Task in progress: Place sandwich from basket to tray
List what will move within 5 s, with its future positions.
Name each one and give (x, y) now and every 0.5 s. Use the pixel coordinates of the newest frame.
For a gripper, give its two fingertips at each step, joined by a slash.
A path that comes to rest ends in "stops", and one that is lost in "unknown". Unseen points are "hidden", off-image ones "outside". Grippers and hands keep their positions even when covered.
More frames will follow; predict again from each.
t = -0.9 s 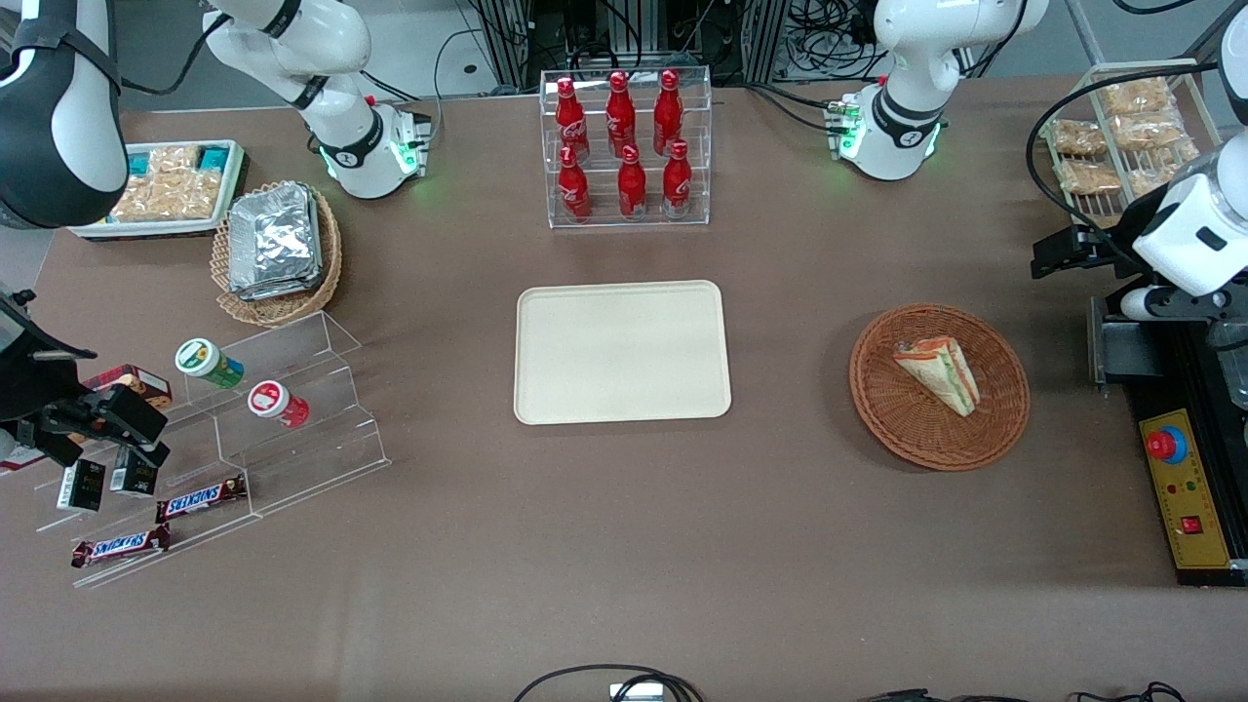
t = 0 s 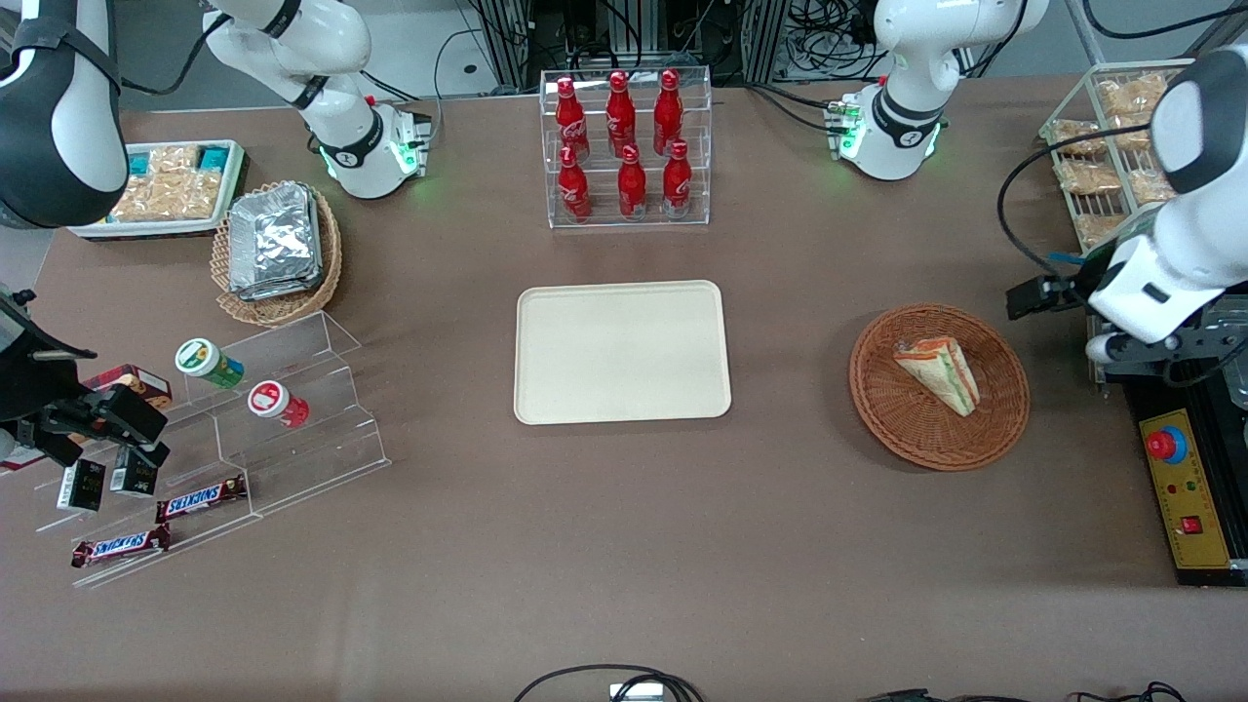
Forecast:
wrapped triangular sandwich: (940, 372) (940, 372) (940, 372) (940, 372) (940, 372) (945, 372) (951, 371) (943, 369) (885, 361) (798, 345) (730, 334)
gripper: (1013, 312)/(1085, 307) (965, 357)/(1023, 340) (945, 365)/(995, 341) (932, 370)/(977, 345) (924, 369)/(967, 344) (921, 377)/(957, 354) (932, 374)/(945, 365) (951, 357)/(958, 352) (881, 348)/(890, 344) (787, 321)/(797, 320) (708, 298)/(717, 299)

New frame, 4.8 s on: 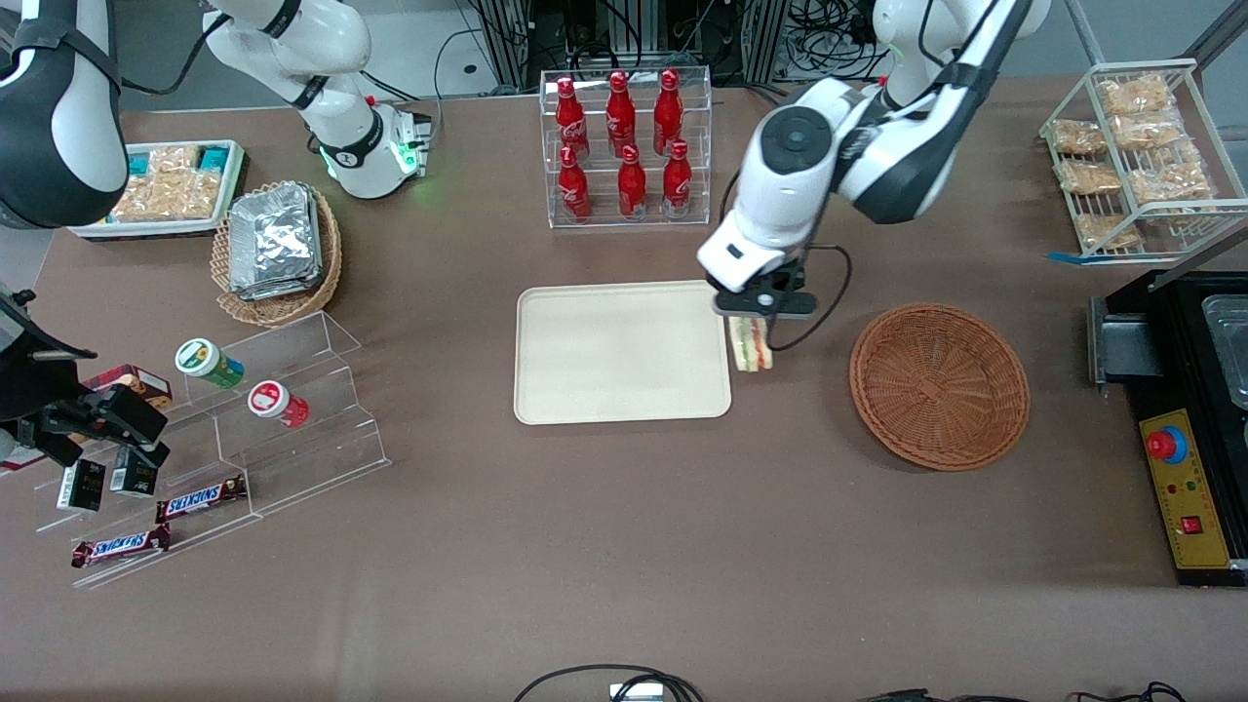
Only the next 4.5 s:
wrapped triangular sandwich: (749, 335) (705, 331) (683, 330) (679, 330) (677, 330) hidden hidden hidden (677, 330) (677, 330)
gripper: (742, 305)/(752, 305) (683, 299)/(691, 301) (675, 307)/(682, 309) (672, 314)/(682, 316) (664, 320)/(691, 323) (670, 336)/(701, 336) (742, 370)/(775, 364) (812, 386)/(858, 369) (848, 375)/(911, 347) (935, 337)/(1006, 313)

